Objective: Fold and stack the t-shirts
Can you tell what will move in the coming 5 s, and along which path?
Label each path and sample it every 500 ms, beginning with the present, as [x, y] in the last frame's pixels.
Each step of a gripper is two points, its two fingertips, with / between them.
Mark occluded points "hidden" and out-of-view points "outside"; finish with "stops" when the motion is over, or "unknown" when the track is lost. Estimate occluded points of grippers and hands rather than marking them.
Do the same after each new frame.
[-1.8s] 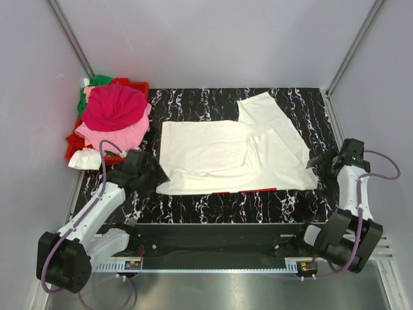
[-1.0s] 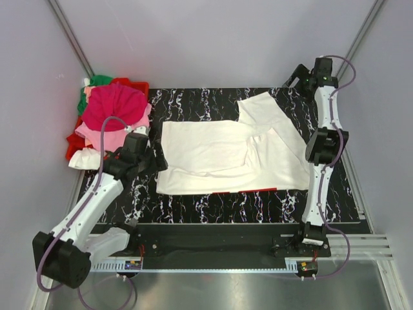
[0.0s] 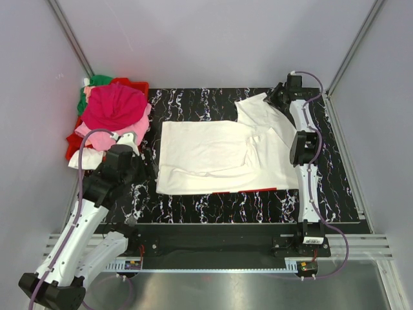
white t-shirt with red Coca-Cola print: [237, 152] [237, 152] [237, 154] [234, 159] [233, 160] [234, 160] [234, 160] [234, 161] [235, 161] [237, 164] [237, 167]
robot's left gripper: [140, 171]/[157, 168] [139, 171]/[156, 168] [146, 147]/[162, 141] [166, 121]/[180, 116] [158, 129]/[172, 123] [159, 126]/[173, 120] [162, 124]/[171, 119] [169, 124]/[169, 124] [167, 126]/[167, 126] [164, 145]/[164, 145] [162, 165]/[167, 163]
robot's right gripper: [264, 100]/[266, 102] [267, 103]/[267, 103] [267, 105]/[267, 105] [270, 126]/[270, 126] [280, 123]/[280, 123] [283, 126]/[283, 126] [284, 127]/[284, 127] [285, 129]/[285, 129] [297, 124]/[297, 124] [302, 128]/[302, 128] [305, 137]/[308, 138]

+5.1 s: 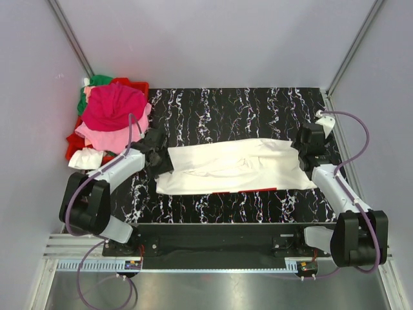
white t-shirt with red Coca-Cola print: [237, 167] [237, 167] [237, 167] [246, 161] [251, 157] [248, 161] stops
robot's left gripper: [158, 175]/[170, 171] [149, 166]/[167, 161] [138, 170]/[157, 167] [132, 170]/[152, 167] [130, 168]/[149, 164] [129, 168]/[149, 164] [140, 168]/[157, 165] [173, 161]/[187, 158] [181, 163]/[186, 162] [185, 158]/[185, 158] [183, 155]/[184, 155]
robot's right gripper: [300, 140]/[316, 146] [306, 143]/[322, 157] [290, 156]/[297, 164] [298, 124]/[298, 124] [276, 103]/[276, 103] [292, 131]/[298, 132] [291, 140]/[311, 152] [281, 155]/[298, 166] [278, 151]/[295, 162] [278, 150]/[294, 160] [276, 152]/[285, 157]

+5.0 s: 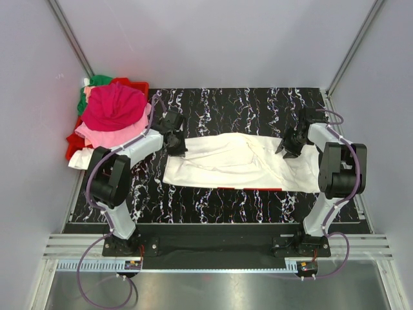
white t-shirt with red Coca-Cola print: [245, 163] [242, 164] [239, 166] stops
robot's left gripper: [183, 155]/[183, 155] [171, 148]/[171, 148] [164, 152]/[164, 152] [165, 159]/[165, 159] [165, 159]/[165, 158] [165, 159]/[165, 159] [165, 160]/[165, 160] [165, 160]/[165, 160] [165, 160]/[165, 160] [169, 166]/[169, 166] [184, 184]/[184, 184]
robot's right gripper: [276, 152]/[284, 157] [280, 152]/[280, 152] [283, 153]/[294, 159] [268, 145]/[280, 150] [264, 149]/[274, 152] [267, 148]/[275, 150] [268, 153]/[268, 153] [262, 167]/[262, 167] [260, 180]/[281, 184] [268, 167]/[288, 173] [263, 137]/[281, 142]

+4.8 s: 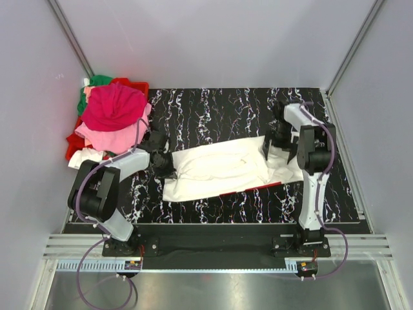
white t-shirt with red Coca-Cola print: [237, 168] [240, 163] [239, 171] [239, 171] [239, 171] [236, 168] [227, 158] [225, 155] stops
robot's left gripper: [176, 178]/[176, 178] [205, 220]/[206, 220] [203, 216]/[224, 217] [198, 150]/[214, 147] [201, 117]/[212, 112] [216, 109]/[216, 109] [192, 93]/[195, 89] [186, 111]/[199, 99] [177, 187]/[195, 182] [189, 204]/[203, 199] [205, 211]/[213, 209]
robot's right gripper: [268, 159]/[287, 163] [238, 107]/[251, 116] [222, 89]/[237, 93] [242, 109]/[260, 116] [246, 145]/[261, 153] [244, 149]/[258, 155] [243, 149]/[257, 155] [249, 149]/[265, 159] [257, 188]/[272, 197] [253, 205]/[262, 211] [254, 209]/[255, 210]

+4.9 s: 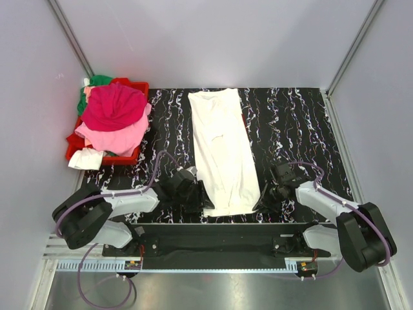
white t-shirt with red Coca-Cola print: [225, 154] [222, 161] [219, 156] [218, 145] [218, 141] stops
robot's left gripper: [205, 210]/[213, 207] [205, 217]/[205, 217] [197, 211]/[198, 211] [193, 163]/[193, 163] [191, 147]/[192, 147] [177, 130]/[194, 122] [184, 141]/[198, 137] [199, 144]/[211, 142] [171, 137]/[188, 130] [167, 168]/[185, 162] [181, 184]/[196, 178]
robot's right gripper: [253, 209]/[255, 210] [254, 212]/[254, 212] [252, 203]/[252, 203] [247, 155]/[247, 155] [241, 142]/[242, 142] [238, 118]/[254, 122] [245, 143]/[251, 146] [235, 138]/[237, 139] [229, 127]/[242, 132] [245, 156]/[260, 164] [243, 170]/[251, 176]

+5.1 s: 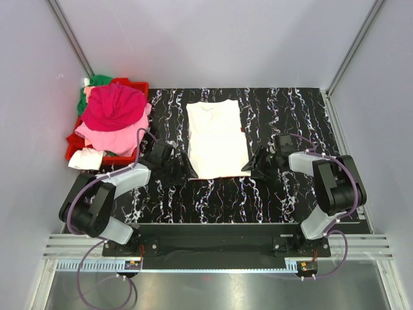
white t-shirt with red Coca-Cola print: [217, 140] [217, 140] [220, 152] [227, 173] [232, 181] [231, 175] [231, 169] [231, 167] [232, 166] [232, 166] [228, 168]
robot's left gripper: [183, 183]/[197, 176] [191, 178]/[197, 175] [194, 188]/[194, 188] [189, 201]/[190, 201] [196, 181]/[196, 181] [197, 159]/[197, 158] [202, 146]/[202, 146] [205, 145]/[208, 144] [194, 133]/[211, 127] [213, 163]/[221, 162] [208, 177]/[216, 176]
robot's right gripper: [242, 170]/[249, 176] [242, 172]/[243, 173] [249, 181]/[249, 181] [261, 199]/[261, 199] [267, 186]/[267, 186] [264, 168]/[264, 168] [260, 155]/[260, 155] [257, 158]/[259, 160] [254, 137]/[271, 150] [240, 173]/[252, 182] [237, 174]/[248, 184]

